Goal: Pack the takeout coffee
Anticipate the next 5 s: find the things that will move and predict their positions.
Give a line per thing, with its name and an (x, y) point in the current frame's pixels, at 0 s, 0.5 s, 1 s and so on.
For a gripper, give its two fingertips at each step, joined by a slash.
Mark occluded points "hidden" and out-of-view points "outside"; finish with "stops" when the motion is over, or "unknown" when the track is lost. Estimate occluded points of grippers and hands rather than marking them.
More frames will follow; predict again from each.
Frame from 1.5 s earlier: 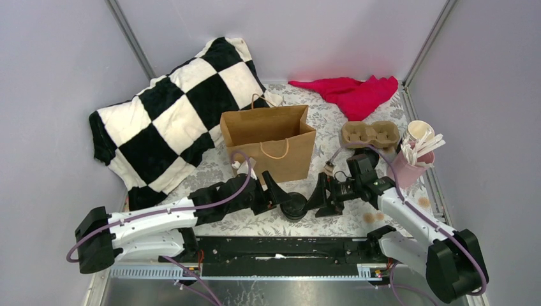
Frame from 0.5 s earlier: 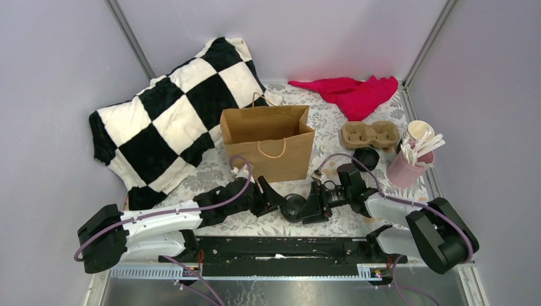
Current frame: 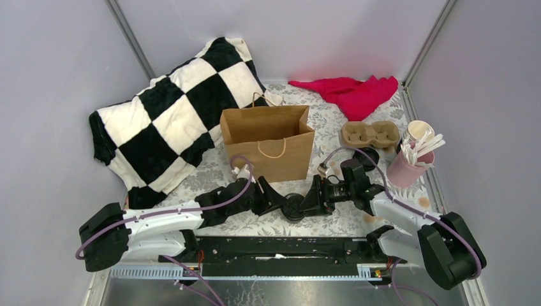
robot's left gripper: (279, 206)/(286, 201) (270, 211)/(285, 204) (267, 217)/(275, 211) (268, 216)/(278, 209) (270, 213)/(281, 206) (272, 213)/(282, 207) (277, 207)/(288, 202) (277, 206)/(295, 201) (281, 214)/(294, 209) stops
robot's right gripper: (297, 209)/(305, 214) (298, 210)/(304, 215) (298, 210)/(305, 215) (298, 210)/(305, 215) (298, 210)/(305, 215) (298, 211)/(306, 216) (301, 212)/(308, 219) (300, 208)/(309, 214) (299, 207)/(310, 214) (299, 196)/(305, 204) (299, 198)/(303, 204)

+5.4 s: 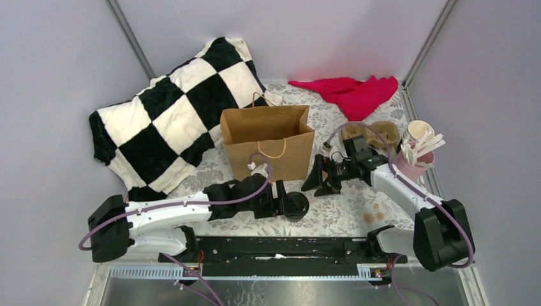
black lidded coffee cup: (295, 205) (295, 206) (294, 206) (294, 206) (295, 206) (295, 206) (296, 208) (303, 206) (314, 197) (317, 180) (316, 160)
robot's left gripper: (276, 214)/(294, 210) (265, 197)/(283, 193) (242, 199)/(259, 192) (241, 199)/(258, 192) (241, 199)/(258, 192) (239, 200)/(256, 193) (239, 200)/(256, 193) (238, 200)/(255, 193) (218, 153)/(240, 141) (205, 124)/(227, 115) (222, 129)/(230, 127)
robot's right gripper: (302, 189)/(314, 194) (300, 204)/(319, 196) (289, 211)/(310, 197) (286, 212)/(306, 197) (284, 210)/(303, 195) (284, 210)/(303, 194) (286, 210)/(303, 195) (292, 207)/(311, 194) (310, 199)/(332, 187) (319, 186)/(342, 175) (321, 160)/(346, 150)

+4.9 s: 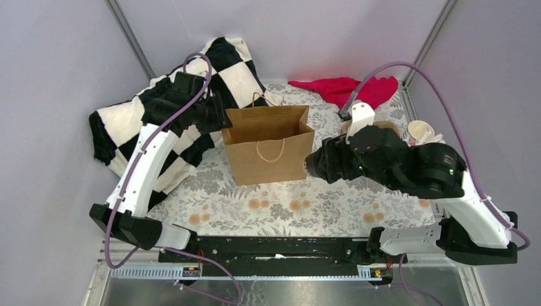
black lidded coffee cup: (318, 164) (301, 149) (271, 158) (265, 173) (269, 176) hidden hidden hidden hidden hidden hidden
brown paper bag: (268, 144) (268, 145) (278, 156) (279, 164) (282, 166) (284, 168) (285, 169) (284, 167) (280, 165) stops
robot's left gripper: (221, 128)/(231, 125) (231, 122)/(231, 122) (240, 149)/(240, 149) (240, 156)/(240, 156) (251, 166)/(251, 166) (260, 174)/(260, 174) (258, 173)/(258, 173) (259, 175)/(259, 175) (255, 176)/(255, 176) stops
robot's right gripper: (320, 164)/(344, 154) (312, 147)/(336, 135) (272, 156)/(292, 140) (270, 174)/(288, 158) (269, 177)/(286, 159) (268, 178)/(285, 160) (275, 183)/(292, 166) (267, 172)/(284, 157) (264, 173)/(281, 158) (264, 168)/(281, 154) (263, 165)/(280, 151)

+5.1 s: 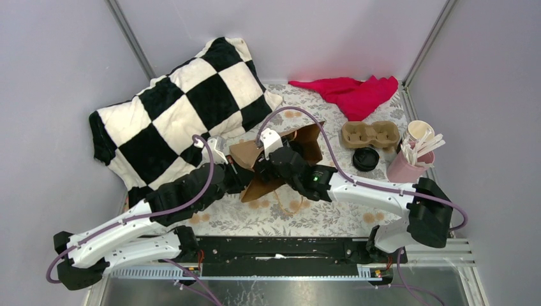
brown paper bag: (276, 161) (268, 157) (264, 154) (261, 154) (257, 154) (255, 151) (269, 151) (281, 156) (275, 158) (266, 160) (259, 164)
robot's left gripper: (254, 173)/(254, 173) (247, 168)/(247, 168) (238, 169)/(238, 169) (238, 166)/(238, 166) (233, 167)/(233, 167) (231, 168)/(231, 168) (258, 165)/(258, 165) (263, 172)/(263, 172) (250, 171)/(250, 171) (236, 174)/(236, 174) (233, 178)/(233, 178)
robot's right gripper: (259, 165)/(276, 151) (256, 161)/(272, 148) (251, 161)/(268, 147) (248, 158)/(264, 145) (241, 157)/(257, 144) (236, 158)/(252, 145) (247, 157)/(265, 144) (265, 164)/(283, 151) (257, 170)/(274, 157) (252, 170)/(269, 157) (250, 170)/(265, 155)

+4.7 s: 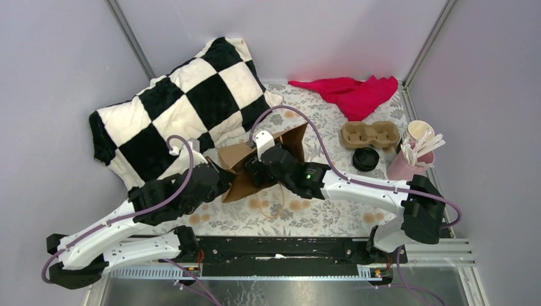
brown paper bag: (263, 161) (257, 165) (252, 166) (247, 164) (240, 162) (237, 164) (232, 164) (228, 163) (224, 162) (221, 161) (220, 162)
robot's left gripper: (234, 175)/(234, 175) (229, 180)/(229, 180) (228, 178)/(228, 178) (225, 178)/(225, 178) (214, 176)/(214, 176) (204, 174)/(204, 174) (206, 173)/(206, 173) (203, 177)/(203, 177) (197, 179)/(197, 179) (195, 180)/(195, 180) (192, 180)/(192, 180)
robot's right gripper: (252, 171)/(269, 158) (250, 173)/(262, 155) (246, 172)/(253, 151) (237, 170)/(241, 149) (231, 168)/(236, 148) (230, 173)/(234, 152) (225, 171)/(228, 150) (220, 176)/(223, 155) (212, 171)/(217, 151) stops

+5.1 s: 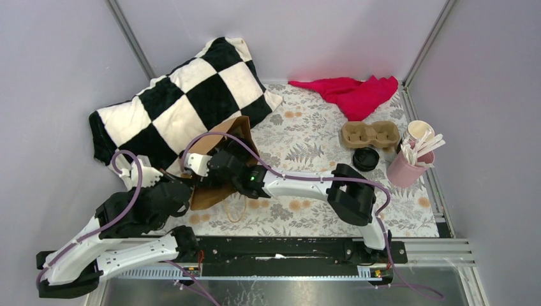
brown paper bag: (220, 162) (221, 164) (224, 166) (225, 167) (227, 162) (233, 160) (239, 162) (244, 167) (250, 172) (249, 174) (245, 175)
robot's left gripper: (192, 180)/(192, 180) (191, 180)/(191, 180) (194, 180)/(194, 180) (195, 179)/(195, 179) (197, 178)/(197, 178) (209, 178)/(209, 178) (219, 178)/(219, 178) (224, 177)/(224, 177) (224, 176)/(225, 175) (209, 182)/(212, 174) (198, 182)/(202, 173)
robot's right gripper: (210, 172)/(216, 152) (208, 175)/(216, 152) (213, 180)/(221, 156) (219, 177)/(228, 153) (222, 174)/(231, 150) (231, 179)/(238, 155) (238, 188)/(242, 162) (246, 190)/(250, 164) (247, 193)/(250, 167) (235, 198)/(239, 174) (233, 197)/(238, 173)

